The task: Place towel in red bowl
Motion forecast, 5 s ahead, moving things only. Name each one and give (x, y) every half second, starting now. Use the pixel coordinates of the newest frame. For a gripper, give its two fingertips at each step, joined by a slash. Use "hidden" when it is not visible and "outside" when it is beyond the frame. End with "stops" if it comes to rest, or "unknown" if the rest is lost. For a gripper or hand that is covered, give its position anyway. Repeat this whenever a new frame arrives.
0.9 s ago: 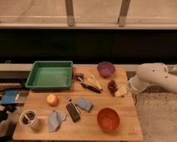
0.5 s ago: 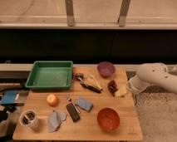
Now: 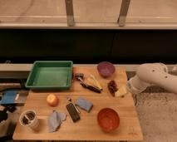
robot's right gripper: (118, 94)/(135, 91) (118, 94)/(135, 91) (118, 94)/(135, 91) (116, 95)/(133, 91) (99, 97)/(114, 89) (77, 106)/(90, 94) (75, 107)/(88, 95) (71, 109)/(83, 96) (57, 115)/(68, 100) (51, 123)/(62, 106) (50, 128)/(60, 111)

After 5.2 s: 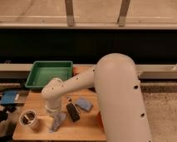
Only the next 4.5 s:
light blue towel: (57, 121) (55, 123) (55, 117) (68, 107) (81, 96) (97, 99) (113, 110) (113, 119) (106, 122) (105, 121)
robot's right gripper: (51, 126)/(59, 113) (54, 121)/(56, 118) (55, 113)/(56, 112) (60, 99)/(61, 98) (80, 90)/(80, 89) (99, 94)/(100, 93) (117, 106)/(118, 105) (117, 118)/(118, 117) (107, 119)/(109, 118) (102, 119)/(113, 113)

